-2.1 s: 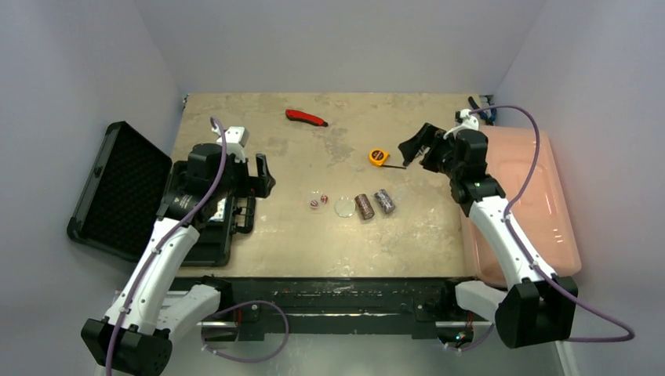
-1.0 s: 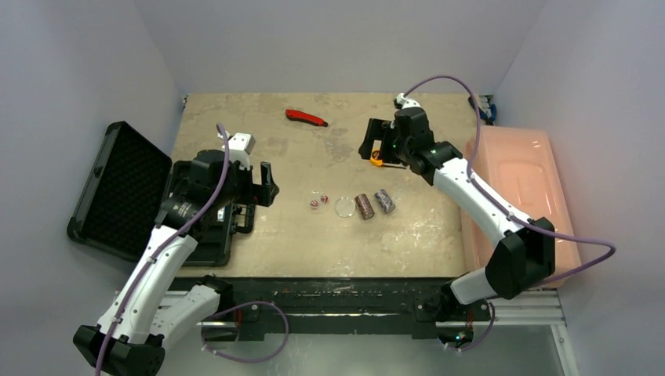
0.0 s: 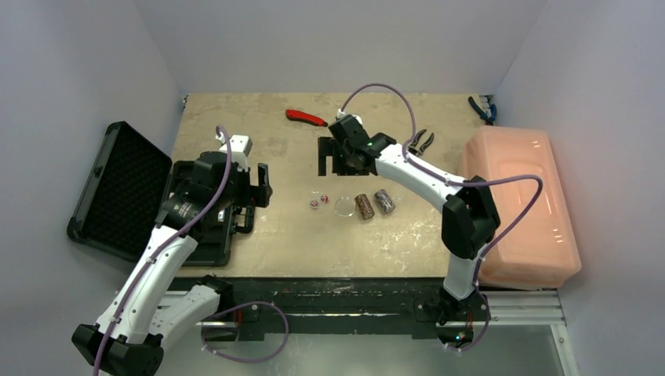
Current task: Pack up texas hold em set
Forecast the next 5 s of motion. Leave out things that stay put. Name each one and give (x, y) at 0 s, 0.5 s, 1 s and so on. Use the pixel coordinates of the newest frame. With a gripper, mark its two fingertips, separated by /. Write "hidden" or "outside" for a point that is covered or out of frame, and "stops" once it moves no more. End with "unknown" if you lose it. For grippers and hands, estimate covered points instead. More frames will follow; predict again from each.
clear round dealer button: (316, 200) (316, 200) (316, 200) (316, 200) (316, 200) (316, 200) (314, 190) (311, 175) (311, 163) (316, 159) (320, 159)
robot's left gripper: (241, 186)/(271, 190) (225, 184)/(257, 186) (224, 184)/(256, 185) (224, 184)/(256, 185) (224, 184)/(256, 185) (224, 184)/(256, 185) (223, 183)/(255, 185) (226, 177)/(259, 180) (261, 172)/(285, 180) (289, 163)/(303, 170) (306, 165)/(317, 169)
robot's right gripper: (321, 172)/(349, 172) (303, 188)/(331, 189) (302, 193)/(330, 194) (304, 195)/(331, 197) (306, 196)/(329, 197) (309, 198)/(327, 199) (307, 190)/(325, 191) (303, 168)/(321, 173) (303, 152)/(319, 163) (309, 149)/(324, 162) (312, 146)/(326, 160)

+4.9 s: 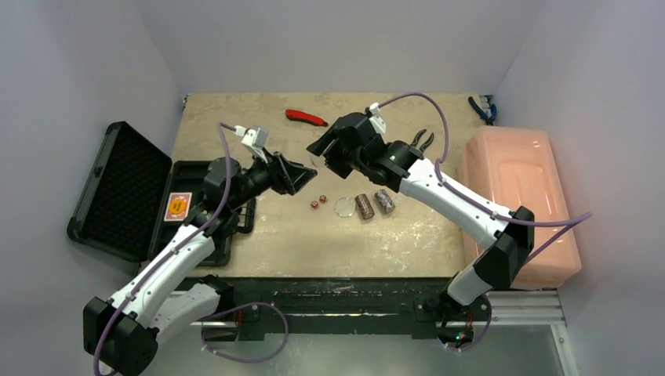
clear round dealer button: (319, 159) (325, 158) (330, 157) (332, 157) (332, 156) (318, 157) (266, 160) (230, 160) (213, 157) (208, 159) (202, 167)
robot's left gripper: (304, 166)/(315, 170) (314, 157)/(323, 160) (321, 152)/(328, 154) (331, 153)/(331, 153) (332, 156)/(333, 156) (318, 160)/(319, 160) (266, 158)/(267, 158) (230, 160)/(230, 160) (216, 156)/(216, 155) (206, 154)/(206, 153) (205, 171)/(205, 170)
robot's right gripper: (311, 147)/(325, 160) (316, 145)/(330, 158) (320, 142)/(333, 156) (321, 143)/(334, 157) (321, 136)/(342, 159) (333, 127)/(353, 150) (347, 129)/(368, 151) (351, 135)/(373, 157) (354, 139)/(376, 160) stops

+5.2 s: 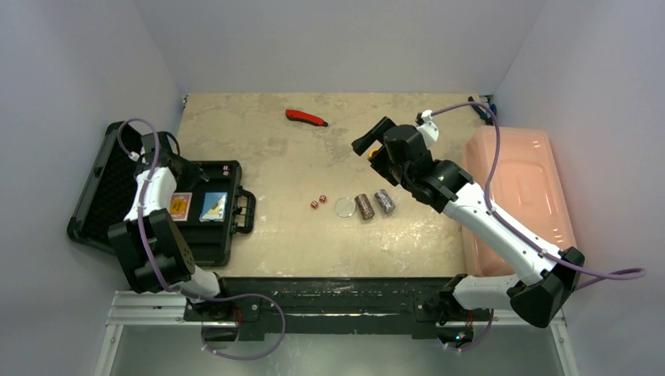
clear round dealer button: (198, 172) (191, 179) hidden hidden hidden hidden (177, 217) (177, 218) hidden hidden hidden
robot's left gripper: (202, 177)/(202, 176) (192, 181)/(192, 180) (182, 195)/(183, 194) (173, 208)/(174, 207) (171, 211)/(172, 210) (163, 212)/(182, 206) (159, 203)/(190, 190) (169, 199)/(200, 184) (185, 191)/(216, 178) (199, 183)/(229, 173) (204, 180)/(234, 172)
robot's right gripper: (355, 142)/(378, 162) (358, 143)/(381, 163) (358, 143)/(381, 163) (355, 150)/(379, 169) (354, 153)/(379, 171) (356, 154)/(380, 172) (356, 155)/(381, 172) (353, 161)/(382, 170) (346, 180)/(376, 181) (334, 197)/(364, 198) (329, 205)/(358, 209)

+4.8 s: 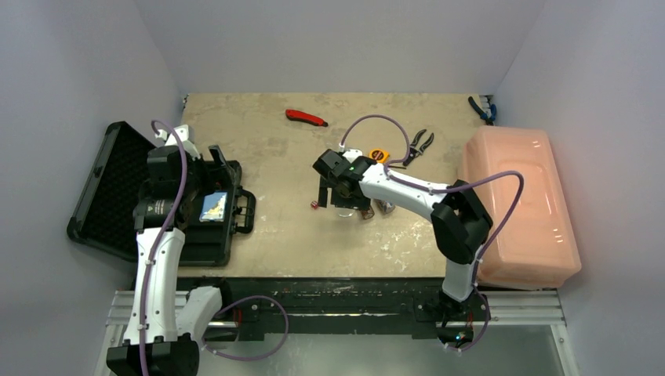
robot's left gripper: (203, 181)/(233, 172) (205, 180)/(235, 172) (207, 180)/(237, 172) (208, 180)/(238, 173) (210, 181)/(239, 174) (210, 182)/(239, 175) (210, 182)/(240, 175) (210, 182)/(240, 175) (210, 182)/(240, 175) (212, 182)/(241, 175) (218, 181)/(246, 176)

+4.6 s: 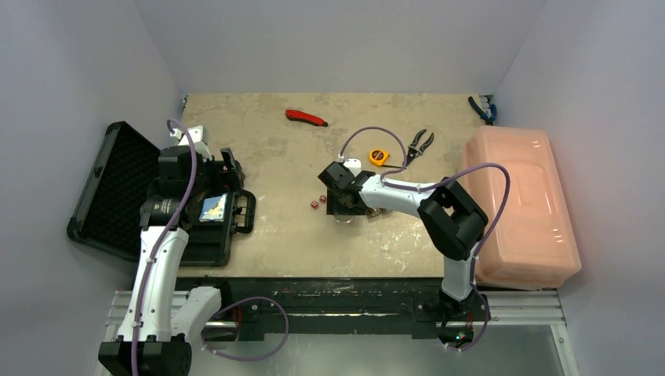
clear round dealer button: (344, 213) (343, 214) (346, 211) (358, 206) (363, 204) (355, 203) (350, 202) (347, 199) (347, 197) (349, 195) (351, 191)
robot's left gripper: (214, 181)/(243, 175) (222, 179)/(250, 176) (242, 176)/(265, 176) (249, 178)/(269, 176) (264, 196)/(283, 193) (281, 201)/(298, 200) (296, 206)/(310, 206) (317, 208)/(328, 208) (331, 200)/(343, 199) (341, 196)/(350, 195) (345, 192)/(352, 192)
robot's right gripper: (334, 211)/(353, 212) (334, 217)/(353, 217) (334, 207)/(353, 207) (351, 195)/(369, 200) (357, 189)/(373, 197) (348, 195)/(364, 205) (345, 191)/(360, 202) (343, 189)/(358, 201) (341, 187)/(357, 198) (344, 185)/(359, 196) (344, 180)/(359, 193)

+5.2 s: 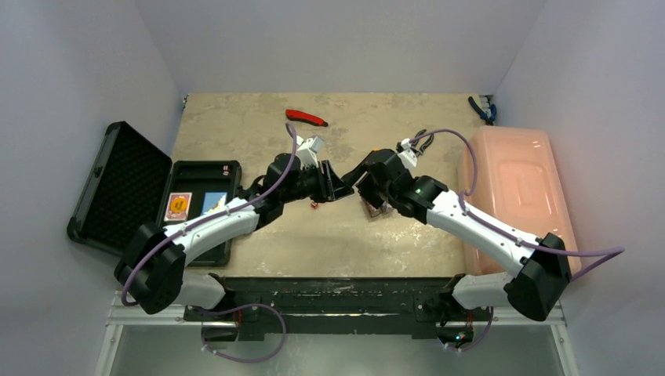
clear round dealer button: (351, 189) (351, 188) (344, 187) (329, 188) (309, 192) (264, 196) (245, 200) (223, 199) (216, 201) stops
robot's left gripper: (347, 189)/(353, 189) (350, 187)/(351, 187) (350, 186)/(351, 186) (340, 191)/(341, 191) (311, 196)/(313, 196) (268, 201)/(269, 201) (248, 204)/(249, 204) (226, 201)/(226, 200) (218, 203)/(218, 202) (216, 203)/(216, 202) (214, 208)/(216, 204)
robot's right gripper: (344, 178)/(358, 192) (343, 176)/(357, 190) (342, 172)/(361, 191) (340, 165)/(361, 182) (359, 165)/(384, 178) (359, 175)/(385, 185) (356, 180)/(381, 189) (354, 183)/(380, 192) stops

